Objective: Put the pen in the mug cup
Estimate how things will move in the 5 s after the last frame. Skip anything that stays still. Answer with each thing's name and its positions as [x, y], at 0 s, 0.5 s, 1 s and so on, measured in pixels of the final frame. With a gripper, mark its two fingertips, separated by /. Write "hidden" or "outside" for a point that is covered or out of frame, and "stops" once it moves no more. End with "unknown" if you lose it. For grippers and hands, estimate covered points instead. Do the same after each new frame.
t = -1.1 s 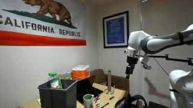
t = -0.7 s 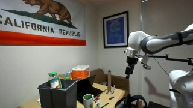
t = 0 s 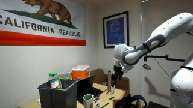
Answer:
green and white marker pen: [98, 104] [98, 104] [98, 104] [98, 104] [98, 104] [98, 104] [98, 104] [98, 103] [96, 99] [93, 95] [90, 90]
gripper: [119, 80]/[114, 84] [115, 86]/[108, 89] [114, 90]/[106, 93] [107, 97]/[99, 99] [103, 100]/[96, 101] [103, 103]/[97, 104] [100, 104]/[99, 104] [99, 103]/[99, 103] [98, 95]/[97, 95] [95, 90]/[94, 90] [91, 89]/[90, 89]

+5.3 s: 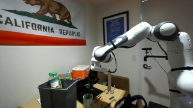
green and white marker pen: [89, 88] [90, 89] [89, 91] [91, 93] [90, 94] [89, 95] [87, 96] [88, 98] [89, 100] stops
gripper: [90, 89]/[90, 89] [91, 89]/[90, 89] [90, 92]/[89, 91] [92, 94]/[91, 94] [93, 97]/[92, 96] [91, 98]/[90, 98] [88, 98]/[87, 97] [89, 99]/[85, 97] [93, 99]/[84, 94] [97, 94]/[88, 92] [100, 86]/[91, 88]

